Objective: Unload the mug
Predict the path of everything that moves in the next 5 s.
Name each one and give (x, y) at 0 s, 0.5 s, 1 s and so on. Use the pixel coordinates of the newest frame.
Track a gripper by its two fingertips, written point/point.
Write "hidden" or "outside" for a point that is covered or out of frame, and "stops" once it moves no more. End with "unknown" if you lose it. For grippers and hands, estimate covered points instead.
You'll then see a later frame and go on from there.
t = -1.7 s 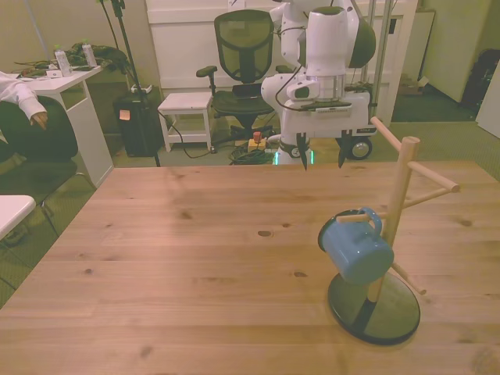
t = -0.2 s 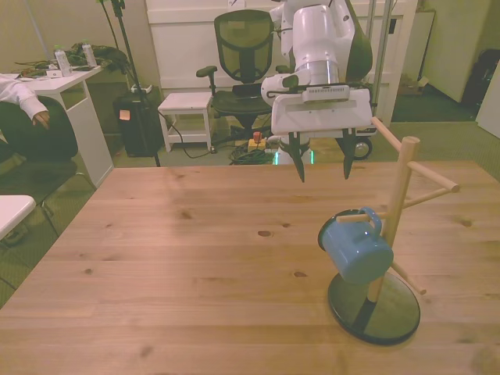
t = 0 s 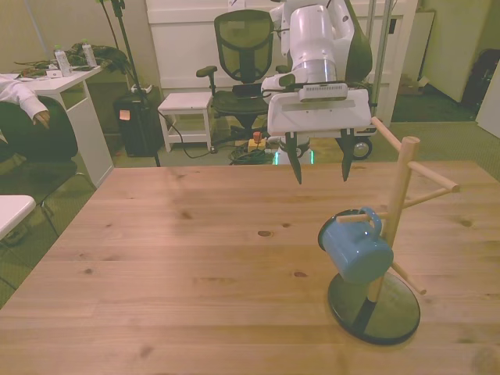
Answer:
blue enamel mug: (355, 246) (355, 246) (355, 246) (355, 246) (355, 242) (353, 237) (353, 237) (359, 235) (370, 233) (373, 224) (369, 211)
wooden mug tree with dark base: (388, 244) (388, 244) (388, 244) (388, 244) (389, 244) (390, 244) (389, 244) (394, 244) (404, 245) stops
gripper: (303, 179)/(344, 176) (302, 192)/(346, 190) (296, 203)/(345, 202) (298, 213)/(348, 212) (298, 225)/(347, 224) (322, 235)/(374, 232) (324, 235)/(375, 231) (333, 234)/(363, 232) (346, 232)/(352, 232) (348, 227)/(348, 227) (347, 205)/(347, 205)

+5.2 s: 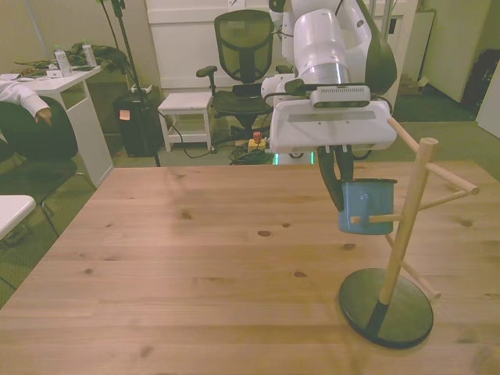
blue enamel mug: (366, 206) (346, 204) (325, 202) (315, 201) (313, 201) (307, 200) (299, 202) (293, 205) stops
gripper: (343, 203)/(343, 203) (321, 199)/(321, 199) (302, 201)/(302, 201) (296, 196)/(296, 196) (293, 204)/(293, 204) (291, 199)/(291, 199) (283, 202)/(283, 202) (276, 207)/(276, 207) (276, 207)/(276, 207) (271, 206)/(280, 207) (264, 205)/(286, 206)

